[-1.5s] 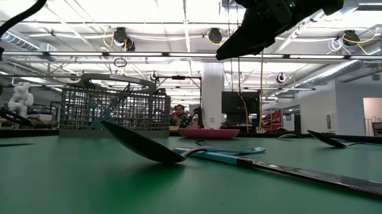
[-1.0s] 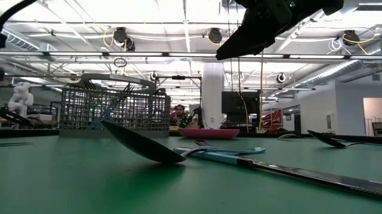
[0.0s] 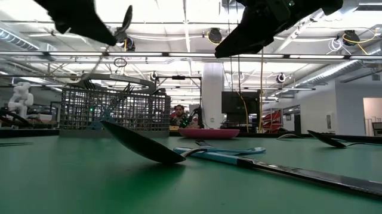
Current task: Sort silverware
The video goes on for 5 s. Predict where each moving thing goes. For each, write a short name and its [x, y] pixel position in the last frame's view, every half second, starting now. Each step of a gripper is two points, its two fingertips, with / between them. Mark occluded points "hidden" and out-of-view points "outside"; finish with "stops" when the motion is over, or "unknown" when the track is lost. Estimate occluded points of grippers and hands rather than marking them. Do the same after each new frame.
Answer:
blue-handled utensil: [109, 46] [124, 59] [138, 72] [152, 85] [150, 97] [147, 106] stops
robot's left gripper: [117, 45]/[117, 44] [143, 66]/[144, 66] [156, 64]/[156, 64] [155, 80]/[155, 80] [149, 88]/[151, 88] [149, 80]/[154, 79] [172, 55]/[173, 50] [194, 69]/[195, 60] [223, 112]/[232, 105] [226, 130]/[236, 128] [218, 136]/[227, 135]
robot's right gripper: [216, 50]/[215, 55] [211, 41]/[210, 46] [216, 59]/[215, 60] [219, 64]/[218, 67] [218, 63]/[218, 66] [216, 59]/[215, 62] [216, 60]/[216, 63] [232, 62]/[232, 64] [249, 69]/[248, 71] [264, 77]/[261, 78] [296, 37]/[285, 48]

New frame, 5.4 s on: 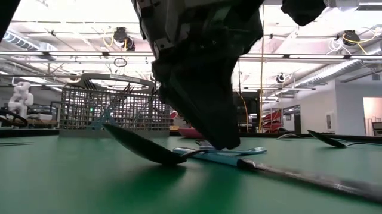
blue-handled spoon: [180, 150] [181, 150] [182, 149] [183, 149] [183, 150] [177, 125] [166, 83] [156, 66] [146, 66] [141, 69] [139, 76]
robot's left gripper: [223, 154]/[233, 154] [227, 158]/[232, 158] [232, 125]/[237, 123] [218, 141]/[232, 141] [212, 177]/[225, 186] [215, 180]/[216, 180] [226, 92]/[226, 92] [157, 61]/[157, 61] [146, 63]/[146, 63] [137, 61]/[136, 62] [125, 68]/[125, 68]
robot's right gripper: outside/[285, 8] outside/[286, 8] outside/[286, 8] outside/[286, 9] outside/[286, 10] outside/[286, 9] outside/[286, 10] outside/[283, 10] [291, 1]/[278, 14] [293, 23]/[282, 31] [288, 32]/[279, 39]

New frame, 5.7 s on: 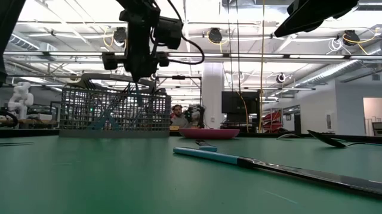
blue-handled spoon: [137, 85] [138, 93] [139, 102] [140, 109] stops
robot's left gripper: [135, 81]/[134, 81] [139, 84]/[136, 84] [143, 78]/[136, 80] [146, 59]/[140, 64] [154, 64]/[152, 66] [193, 57]/[192, 56] [236, 98]/[238, 100] [236, 77]/[238, 77] [242, 26]/[246, 15] outside outside
robot's right gripper: [285, 28]/[277, 35] [285, 28]/[277, 34] [285, 28]/[277, 34] [284, 25]/[275, 32] [280, 17]/[272, 26] [280, 17]/[272, 25] [280, 16]/[272, 25] [280, 16]/[272, 25] [351, 28]/[336, 47] outside outside

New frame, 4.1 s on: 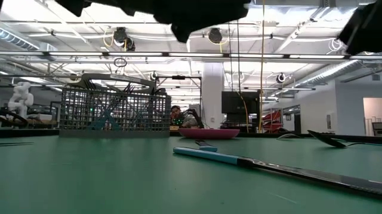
robot's left gripper: [248, 12]/outside outside outside outside outside outside outside outside outside outside outside
robot's right gripper: [371, 29]/[353, 50] outside outside outside outside outside outside outside outside outside outside

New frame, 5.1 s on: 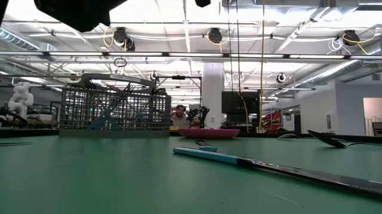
blue-handled spoon: hidden hidden hidden [180, 13] [151, 27] [133, 41] [128, 54] [130, 65] [131, 73] [131, 77] [122, 98]
robot's left gripper: outside outside outside [189, 3]/[189, 3] [156, 33]/[156, 33] [138, 41]/[138, 41] [122, 55]/[122, 55] [127, 61]/[127, 61] [128, 68]/[128, 68] [130, 72]/[128, 73] [130, 71]/[124, 72]
robot's right gripper: outside outside outside [275, 14]/[269, 16] [278, 49]/[276, 47] [281, 50]/[278, 51] [282, 50]/[278, 51] [278, 54]/[275, 53] stops

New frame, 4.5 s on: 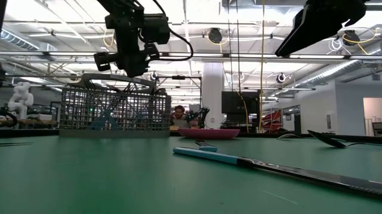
blue-handled spoon: [131, 77] [122, 98] [113, 120] [105, 137] [105, 137] [105, 137] [106, 136] [108, 132] [110, 128] [130, 79] [139, 55]
robot's left gripper: [130, 72]/[128, 73] [130, 71]/[124, 72] [141, 59]/[137, 62] [153, 27]/[154, 24] [113, 70]/[109, 66] [110, 115]/[107, 117] [110, 134]/[108, 135] [105, 146]/[102, 148] [103, 143]/[103, 143] [127, 76]/[127, 76] [140, 47]/[140, 47]
robot's right gripper: [279, 54]/[276, 55] [279, 54]/[276, 55] [280, 55]/[277, 56] [280, 56]/[277, 56] [275, 48]/[271, 49] [272, 47]/[266, 50] [275, 53]/[269, 55] [275, 52]/[269, 55] [274, 52]/[269, 54] stops

